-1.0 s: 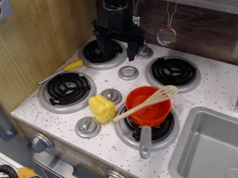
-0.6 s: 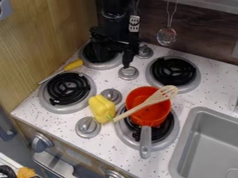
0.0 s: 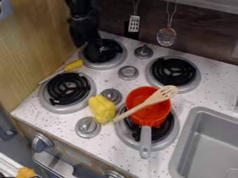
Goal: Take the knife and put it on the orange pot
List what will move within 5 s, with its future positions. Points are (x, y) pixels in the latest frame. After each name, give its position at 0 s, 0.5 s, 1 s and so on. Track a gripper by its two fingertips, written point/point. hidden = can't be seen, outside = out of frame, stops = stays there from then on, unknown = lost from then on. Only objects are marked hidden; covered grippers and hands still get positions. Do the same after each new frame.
yellow-handled knife: (62, 71) (62, 71) (62, 71) (62, 71) (60, 68) (54, 64) (63, 62) (82, 72) (105, 87) (115, 93) (119, 94)
black robot gripper: (78, 46)/(94, 59) (72, 54)/(86, 66) (71, 60)/(82, 70) (73, 62)/(82, 70) (73, 60)/(79, 67) (70, 53)/(75, 59) (75, 49)/(82, 55) (91, 57)/(100, 60) (112, 72)/(123, 76) (127, 78)/(136, 84) (133, 80)/(142, 87)

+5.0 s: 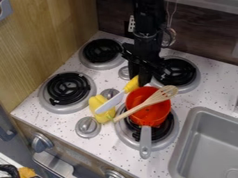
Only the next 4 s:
yellow-handled knife: (119, 94) (123, 99) (127, 103) (132, 103) (135, 102) (133, 103) stops
wooden slotted spoon: (150, 101) (150, 101) (150, 102) (151, 103) (153, 104) (155, 105) (157, 106) stops
black robot gripper: (133, 80)/(142, 87) (137, 84)/(146, 90) (140, 87)/(149, 93) (145, 88)/(154, 94) (145, 85)/(156, 92) (140, 81)/(156, 91) (134, 77)/(156, 90) (124, 62)/(147, 72) (117, 58)/(141, 65)

